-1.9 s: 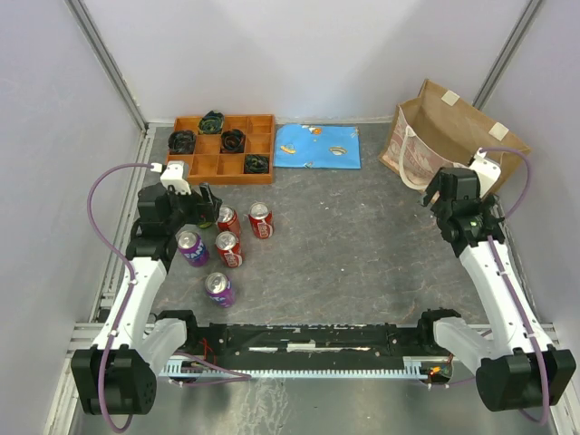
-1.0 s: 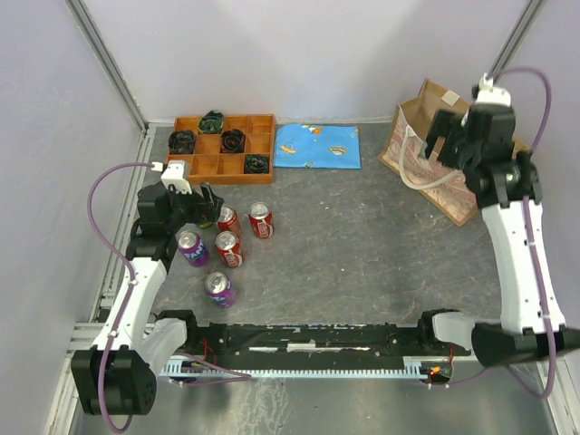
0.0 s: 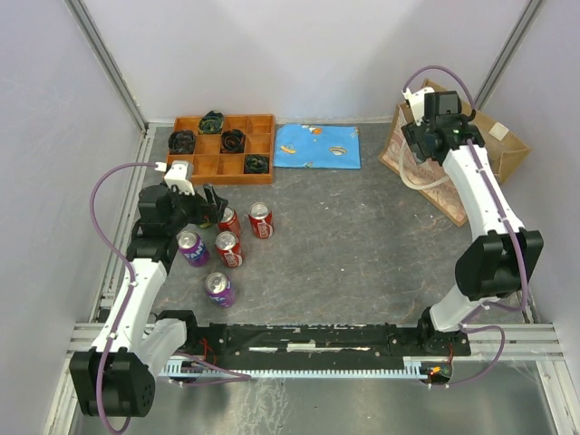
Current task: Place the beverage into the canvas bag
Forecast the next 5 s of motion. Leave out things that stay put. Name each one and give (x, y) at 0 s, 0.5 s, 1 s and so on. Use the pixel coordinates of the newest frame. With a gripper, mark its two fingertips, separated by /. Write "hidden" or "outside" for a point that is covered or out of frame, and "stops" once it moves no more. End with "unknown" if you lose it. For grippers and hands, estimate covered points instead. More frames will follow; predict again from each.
tan canvas bag: (452, 152) (451, 157) (407, 193) (379, 215) (378, 216) (378, 216) (378, 216) (365, 207) (353, 232) (350, 238) (349, 237)
robot's left gripper: (198, 198)/(226, 201) (201, 195)/(228, 198) (212, 179)/(238, 184) (218, 179)/(242, 183) (268, 183)/(285, 181) (311, 207)/(330, 192) (335, 224)/(355, 211) (323, 215)/(323, 215) (296, 227)/(296, 227) (287, 231)/(291, 231) (285, 187)/(314, 193)
robot's right gripper: (426, 154)/(452, 142) (429, 162)/(429, 162) (384, 193)/(384, 193) (332, 215)/(354, 206) (326, 170)/(362, 160) (391, 163)/(426, 160) (383, 196)/(405, 194) (401, 197)/(401, 197) (414, 223)/(414, 223) (412, 231)/(412, 231) (385, 206)/(419, 207)

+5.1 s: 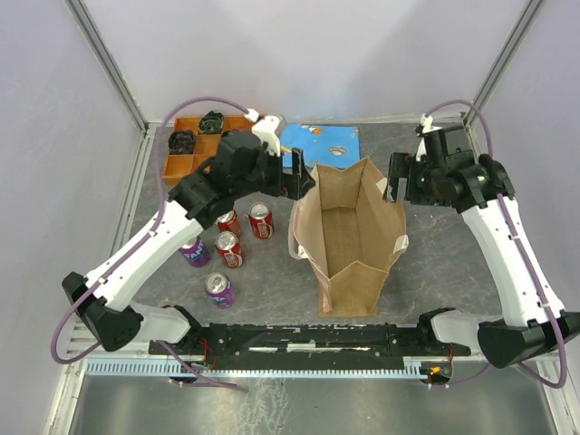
green glass bottle: hidden (198, 208) (198, 208) (198, 207) (197, 207) (199, 205) (205, 170) (242, 129) (303, 153) (345, 216) (351, 221)
robot's left gripper: (283, 174)/(312, 181) (185, 161)/(217, 159) (176, 186)/(208, 185) (173, 196)/(202, 192) (186, 193)/(198, 192) (189, 191)/(202, 191) (188, 155)/(201, 155) (220, 101)/(233, 103) (303, 124)/(314, 131) (350, 193)/(359, 202) (357, 204)/(365, 213)
robot's right gripper: (386, 196)/(421, 198) (404, 191)/(441, 195) (404, 197)/(441, 201) (405, 200)/(442, 204) stops

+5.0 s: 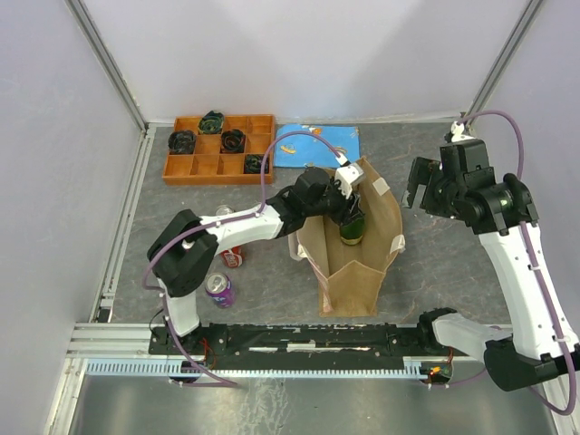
red cola can: hidden (261, 220) (261, 220) (261, 220) (261, 220) (261, 220) (261, 220) (261, 220) (259, 219) (266, 197) (297, 152)
robot's left gripper: (357, 204)/(365, 213) (359, 197)/(368, 207) (361, 197)/(369, 207) (361, 190)/(377, 212) (345, 133)/(367, 157) (244, 144)/(269, 163) (245, 195)/(261, 217) (252, 200)/(268, 221) (255, 207)/(266, 223) (258, 171)/(271, 189) (280, 125)/(295, 147)
robot's right gripper: (405, 199)/(442, 207) (402, 198)/(439, 207) (399, 198)/(434, 206) (395, 199)/(431, 208) (394, 198)/(428, 206) (387, 197)/(421, 204) (387, 211)/(420, 218) (390, 212)/(424, 220) stops

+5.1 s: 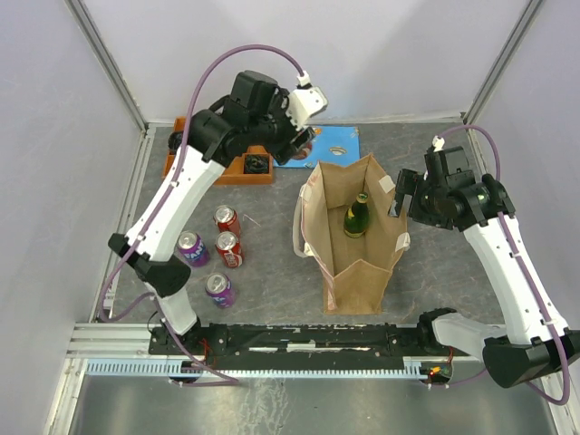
red cola can: (300, 148) (326, 192) (335, 213) (334, 227) (333, 227) (333, 226) (333, 226) (333, 226) (337, 227) stops
robot's left gripper: (287, 127)/(301, 150) (322, 170)/(330, 196) (340, 197)/(346, 220) (336, 211)/(342, 231) (336, 210)/(343, 230) (337, 209)/(345, 229) (336, 209)/(344, 229) (333, 206)/(343, 230) (336, 196)/(347, 221) (337, 189)/(349, 214) (239, 95)/(269, 109)

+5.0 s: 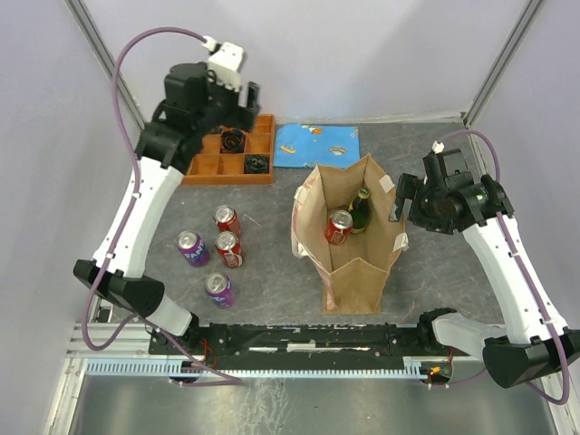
red cola can: (227, 222) (227, 222) (227, 222) (229, 211) (298, 108) (349, 208) (367, 237) (364, 238) stops
robot's left gripper: (231, 96)/(262, 110) (215, 188)/(238, 203) (217, 213)/(238, 227) (219, 211)/(236, 223) (273, 91)/(293, 109) (333, 189)/(342, 211) (358, 218)/(364, 241) (358, 223)/(363, 244) (359, 223)/(365, 243) (364, 216)/(372, 244) (363, 188)/(375, 218)

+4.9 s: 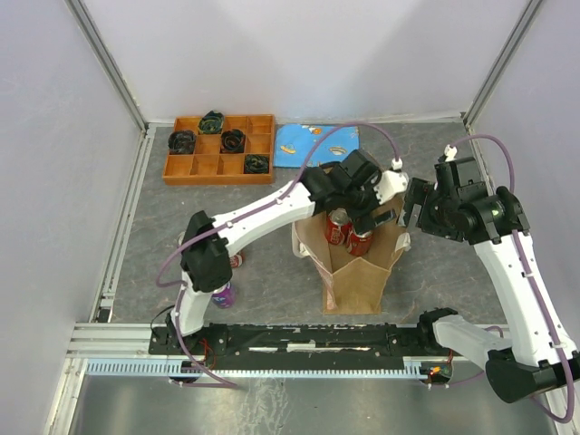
red cola can: (229, 249) (229, 249) (229, 249) (229, 249) (228, 241) (274, 110) (334, 204) (337, 234) (338, 241) (338, 247) (338, 250)
robot's left gripper: (365, 198)/(376, 228) (280, 118)/(308, 140) (222, 212)/(246, 228) (216, 237)/(238, 255) (220, 231)/(236, 244) (256, 93)/(277, 109) (329, 191)/(338, 213) (333, 218)/(340, 240) (333, 230)/(341, 250) (335, 233)/(343, 253) (335, 227)/(347, 254)
robot's right gripper: (399, 221)/(434, 231) (395, 220)/(429, 229) (389, 217)/(423, 226) (390, 222)/(423, 230) (391, 223)/(425, 232) stops

